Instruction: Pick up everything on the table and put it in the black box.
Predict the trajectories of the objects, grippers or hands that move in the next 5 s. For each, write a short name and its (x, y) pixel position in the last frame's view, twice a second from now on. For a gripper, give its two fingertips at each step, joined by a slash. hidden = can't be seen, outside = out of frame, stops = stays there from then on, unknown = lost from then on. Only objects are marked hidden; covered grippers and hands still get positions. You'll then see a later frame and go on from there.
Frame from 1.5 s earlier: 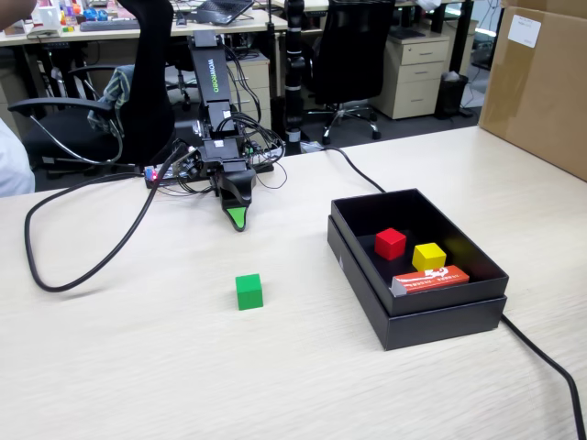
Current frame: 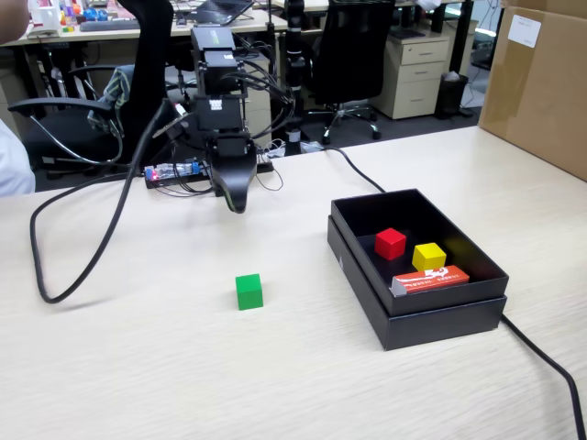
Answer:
green cube: (249, 291) (249, 291) (249, 291) (287, 259) (336, 219) (376, 196) (379, 239) (382, 257) (383, 259) stops
robot gripper: (239, 213)/(236, 210) (245, 258)/(241, 247) (250, 303)/(246, 284) (295, 276)/(283, 262) (350, 231)/(329, 224) (394, 204)/(366, 202) (393, 245)/(369, 239) (361, 244)/(343, 238) (309, 215)/(299, 211) (257, 185)/(254, 184) (249, 219)/(248, 216)

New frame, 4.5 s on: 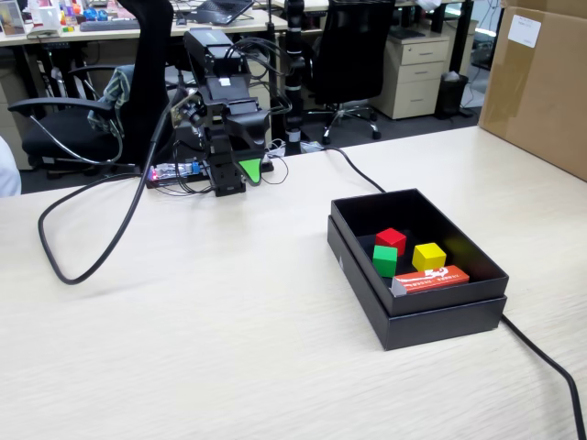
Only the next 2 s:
robot gripper: (257, 185)/(254, 184) (249, 219)/(248, 216) (247, 231)/(245, 227) stops

